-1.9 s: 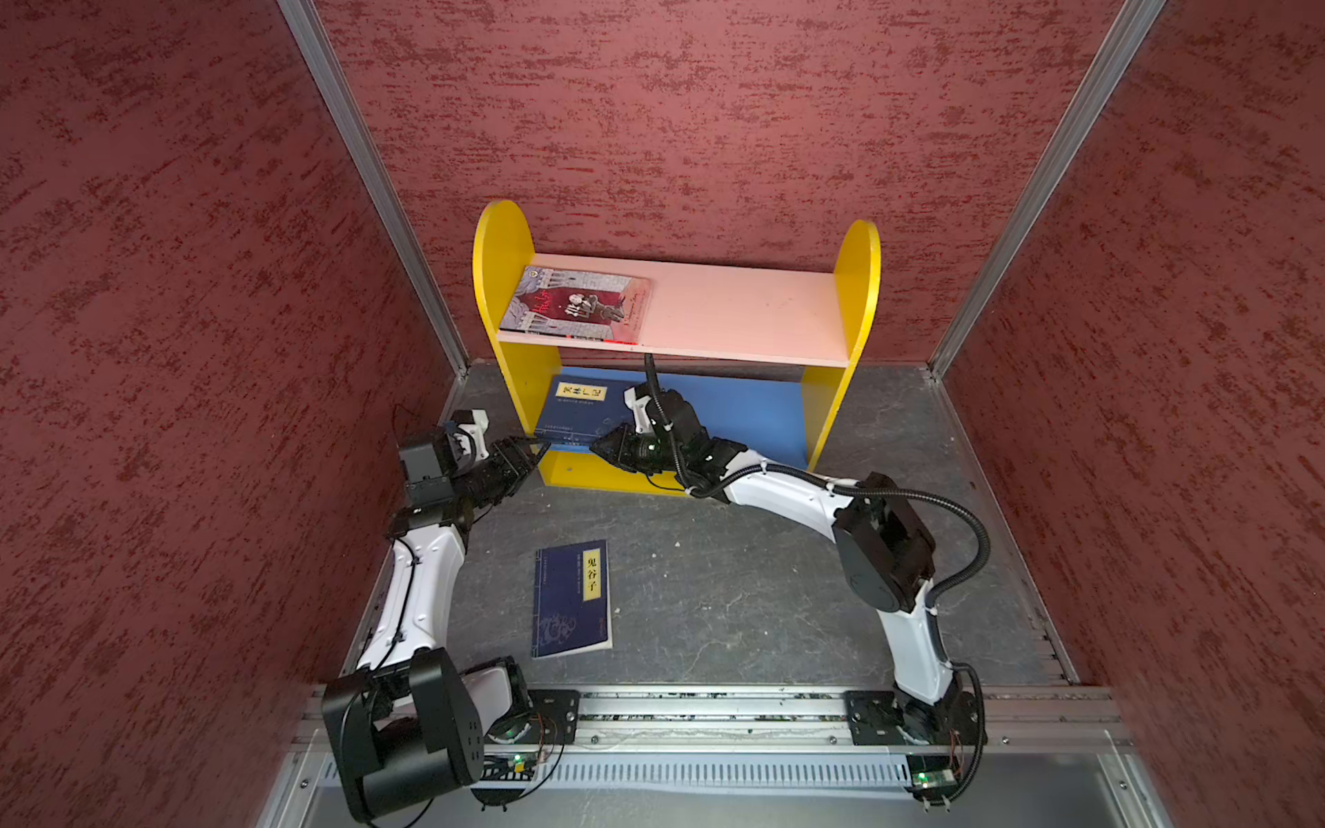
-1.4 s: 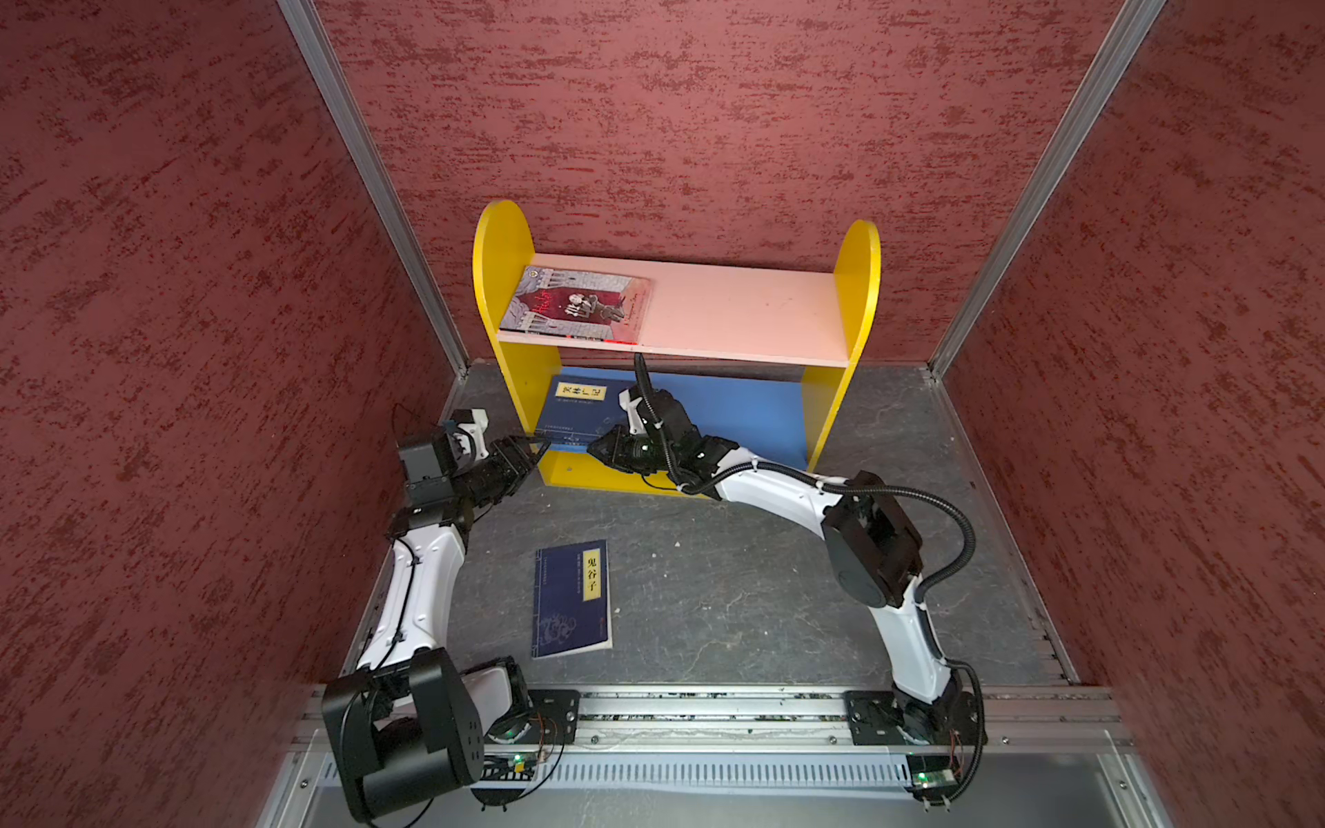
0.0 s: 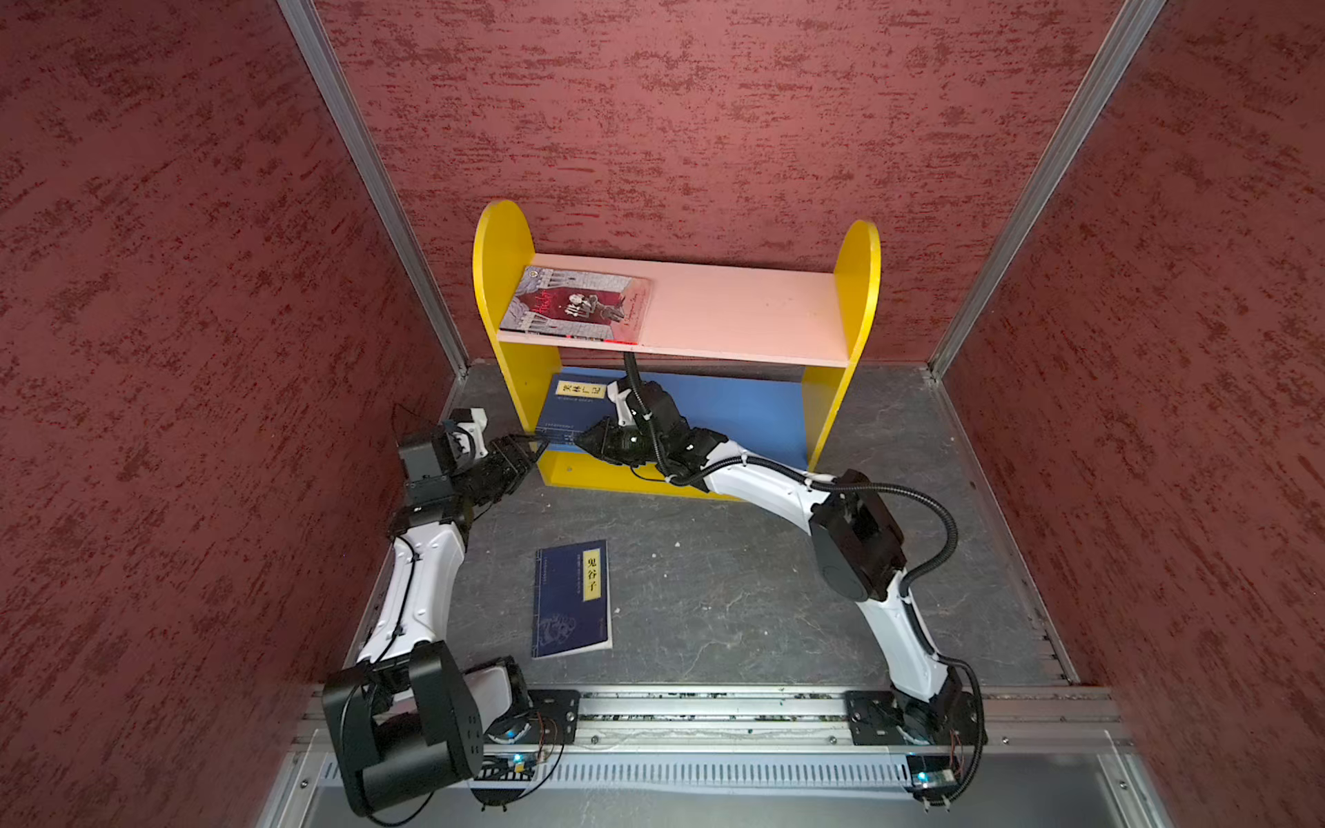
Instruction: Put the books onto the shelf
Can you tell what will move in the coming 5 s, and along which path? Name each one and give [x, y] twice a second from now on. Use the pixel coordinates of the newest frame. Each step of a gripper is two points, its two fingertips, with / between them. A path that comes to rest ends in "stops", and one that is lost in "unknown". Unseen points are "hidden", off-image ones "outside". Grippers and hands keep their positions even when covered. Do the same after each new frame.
dark blue book with yellow label: [571, 598] [571, 598] [571, 598] [571, 598] [571, 598] [573, 598] [613, 591] [621, 590] [623, 590] [634, 590] [640, 587]
robot's left gripper: [536, 454]/[547, 439] [514, 495]/[524, 464] [517, 541]/[532, 505] [523, 542]/[540, 508] [519, 543]/[537, 509] [520, 542]/[538, 508] [547, 539]/[569, 509] [586, 560]/[613, 536] [586, 578]/[615, 556] [601, 576]/[631, 554] [605, 577]/[637, 554]
robot's right gripper: [579, 437]/[584, 439] [593, 456]/[601, 459] [613, 552]/[629, 552] [610, 606]/[625, 606] [595, 605]/[607, 605] [609, 604]/[609, 604] [642, 600]/[642, 600] [673, 588]/[684, 590] [661, 598]/[679, 601] [655, 591]/[674, 595] [654, 589]/[673, 594]

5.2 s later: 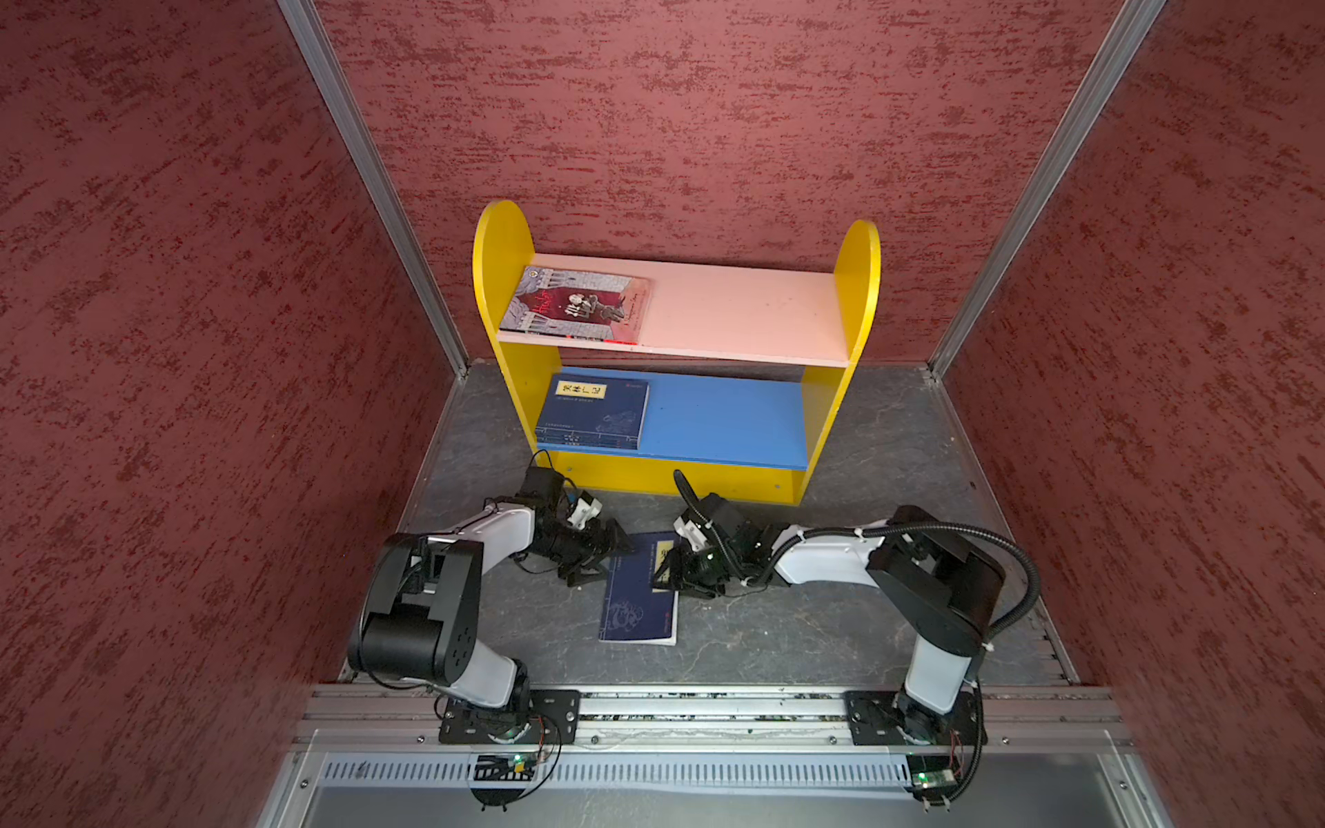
dark blue book with yellow label: [642, 586] [635, 583] [632, 578] [638, 561] [625, 493] [600, 441] [594, 433] [595, 433] [596, 433] [596, 437] [609, 434]
robot's left gripper: [610, 574]/[639, 552] [612, 572]/[634, 550] [623, 561]/[632, 549] [625, 538]/[627, 537] [605, 474]/[607, 473] [574, 433]/[575, 431] [568, 425]/[568, 422] [567, 421]/[567, 418] [568, 423]/[568, 421] [569, 432]/[569, 429] [566, 448]/[567, 426]
robot's right gripper: [652, 587]/[670, 593] [650, 584]/[665, 592] [648, 582]/[664, 590] [659, 561]/[675, 569] [693, 527]/[707, 536] [654, 531]/[667, 541] [634, 489]/[643, 501] [623, 467]/[630, 481] [625, 455]/[628, 470] [638, 448]/[639, 454] [653, 439]/[653, 441]

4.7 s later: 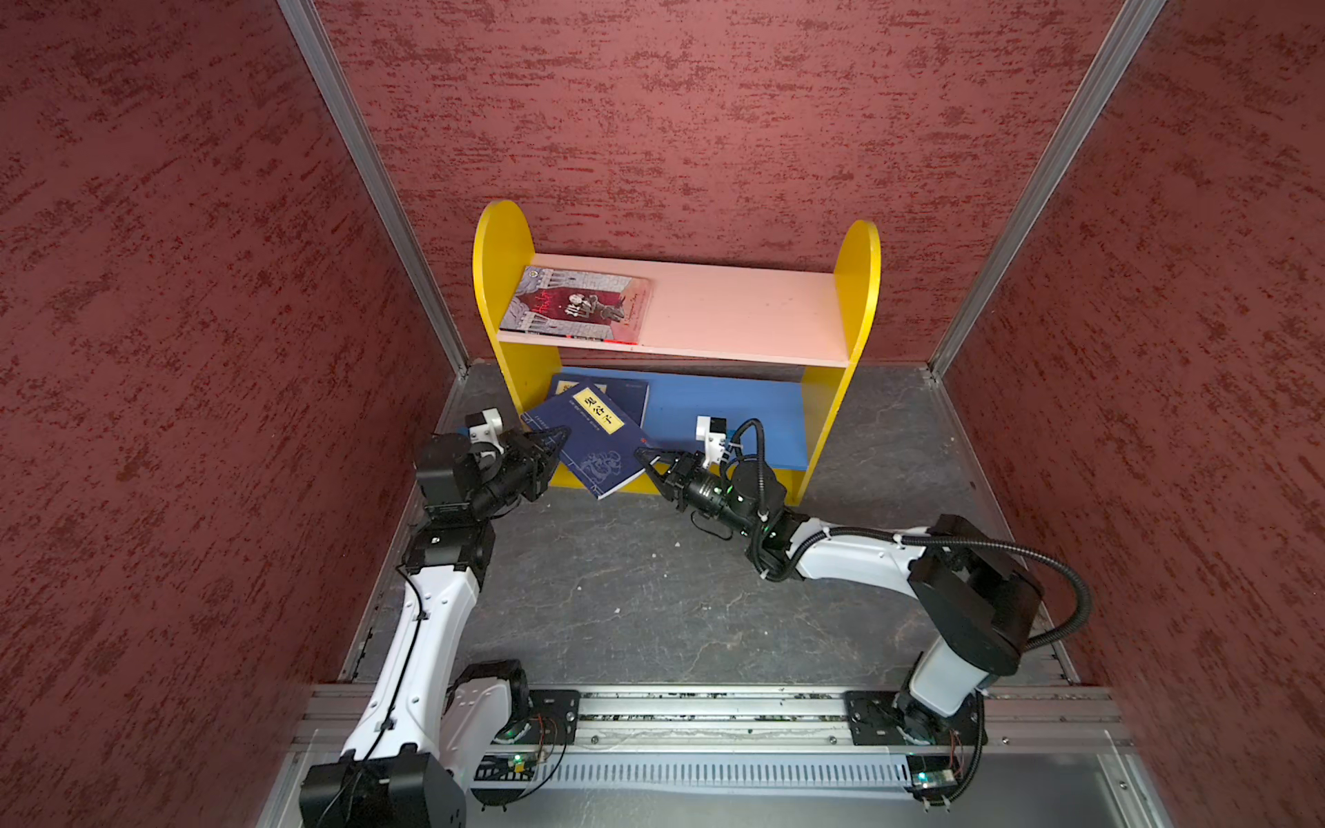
dark blue book with yellow label: [594, 439] [621, 431] [616, 420] [606, 409] [606, 411] [608, 413] [609, 415] [611, 416] [611, 416] [613, 411] [616, 403]
robot's left gripper: [568, 433]/[568, 430] [564, 452]/[566, 429] [561, 455]/[564, 431] [560, 455]/[563, 431] [561, 458]/[564, 434] [566, 461]/[571, 437] stops
robot's right gripper: [639, 450]/[639, 451] [656, 428]/[656, 430] [652, 415]/[652, 417] [644, 401]/[644, 402] [645, 396]/[647, 404] [647, 403]/[652, 416] [649, 403]/[659, 421] [639, 425]/[651, 442] [642, 426]/[646, 432] [650, 424]/[650, 425] [653, 409]/[661, 418]

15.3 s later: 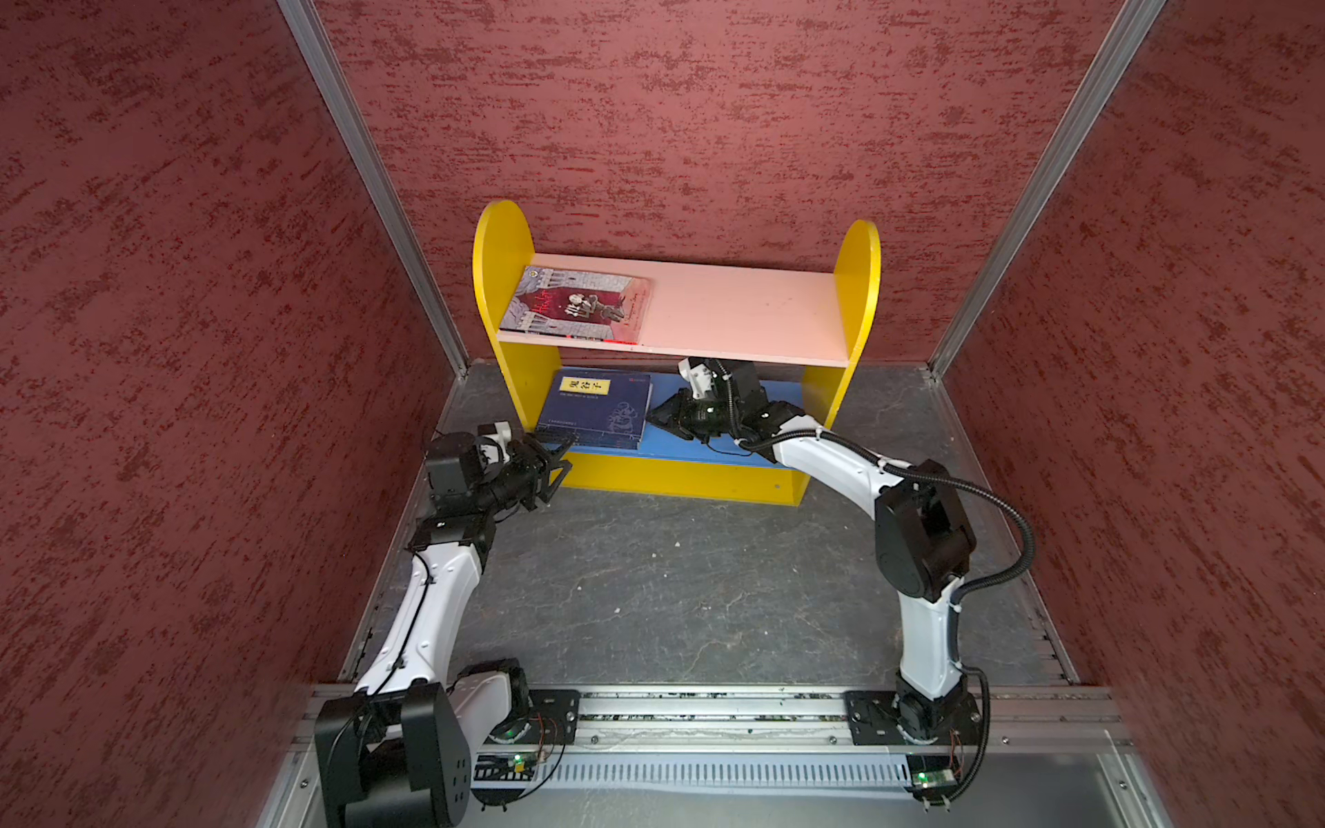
robot's left gripper: [569, 461]/[573, 437] [569, 460]/[572, 436] [569, 461]/[572, 436] [569, 460]/[572, 436] [568, 460]/[572, 436] [568, 460]/[573, 437] [549, 464]/[571, 443] [507, 477]/[548, 463] [498, 490]/[537, 474] [503, 483]/[538, 470] [496, 465]/[534, 459]
robot's right gripper: [649, 415]/[652, 417] [645, 413]/[648, 415] [643, 413]/[646, 415] [642, 412]/[645, 414] [641, 412]/[644, 414] [644, 409]/[653, 416] [668, 436]/[680, 444] [707, 501]/[733, 502] [776, 491]/[822, 487] [892, 461]/[944, 483] [895, 475]/[945, 495]

